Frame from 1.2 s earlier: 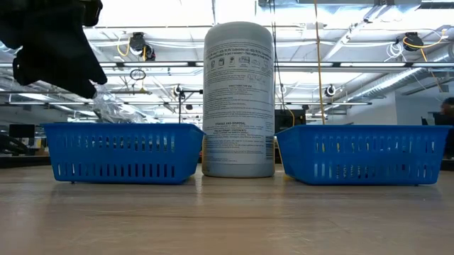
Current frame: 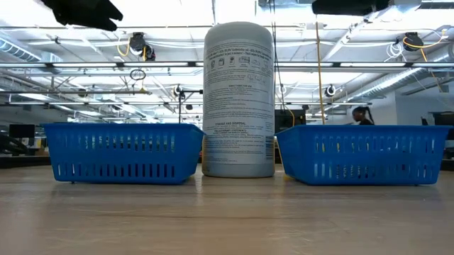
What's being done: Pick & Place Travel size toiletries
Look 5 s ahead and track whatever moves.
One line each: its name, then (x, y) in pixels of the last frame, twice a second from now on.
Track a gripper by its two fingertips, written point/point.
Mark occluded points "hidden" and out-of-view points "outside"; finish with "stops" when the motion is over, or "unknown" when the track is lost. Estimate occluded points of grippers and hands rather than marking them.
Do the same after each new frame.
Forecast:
robot's left gripper: (120, 29)/(123, 18) (125, 34)/(128, 24) (111, 59)/(111, 47) (109, 86)/(108, 73) (110, 85)/(110, 70) stops
robot's right gripper: (312, 7)/(313, 10) outside/(347, 0) (354, 12)/(355, 18) outside/(359, 6) (372, 10)/(362, 18) (361, 16)/(354, 24) (358, 72)/(353, 78) stops

